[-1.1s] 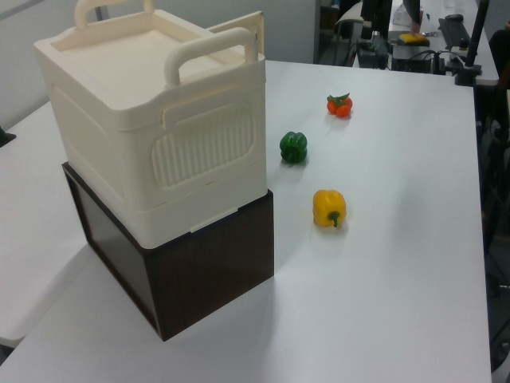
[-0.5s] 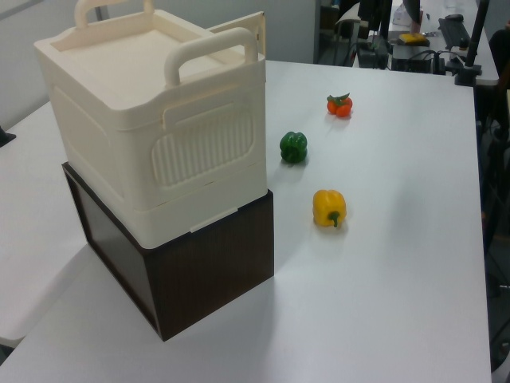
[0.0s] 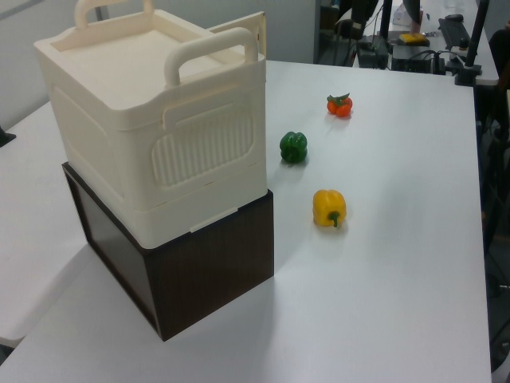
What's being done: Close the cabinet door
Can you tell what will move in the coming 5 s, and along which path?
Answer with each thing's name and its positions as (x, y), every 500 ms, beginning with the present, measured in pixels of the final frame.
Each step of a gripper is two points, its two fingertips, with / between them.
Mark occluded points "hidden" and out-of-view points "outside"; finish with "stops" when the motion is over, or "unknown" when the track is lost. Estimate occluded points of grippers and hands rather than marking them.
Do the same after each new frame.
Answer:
cream plastic cabinet door: (219, 62) (219, 62) (219, 62) (219, 62) (223, 64) (232, 68) (238, 76) (234, 86) (228, 93) hidden hidden
black robot gripper: (355, 38)/(345, 30) (316, 16)/(312, 12) (275, 15)/(272, 11) (253, 37)/(250, 32) (255, 42)/(251, 38) (265, 49)/(262, 44) (270, 59)/(266, 54) (262, 76)/(258, 70) (254, 93)/(250, 88) (248, 105)/(245, 98) (257, 104)/(254, 98)

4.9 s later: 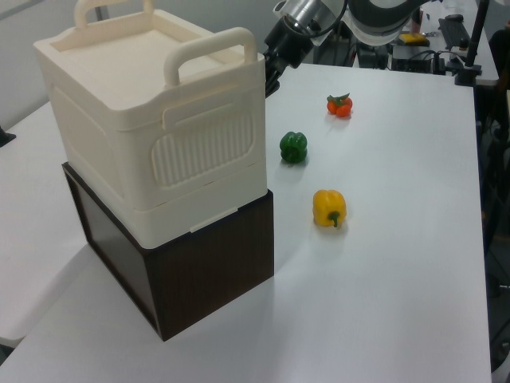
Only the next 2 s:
black robot gripper: (246, 105)/(243, 98) (290, 101)/(285, 97) (344, 69)/(339, 64) (354, 53)/(349, 49) (350, 54)/(346, 50)

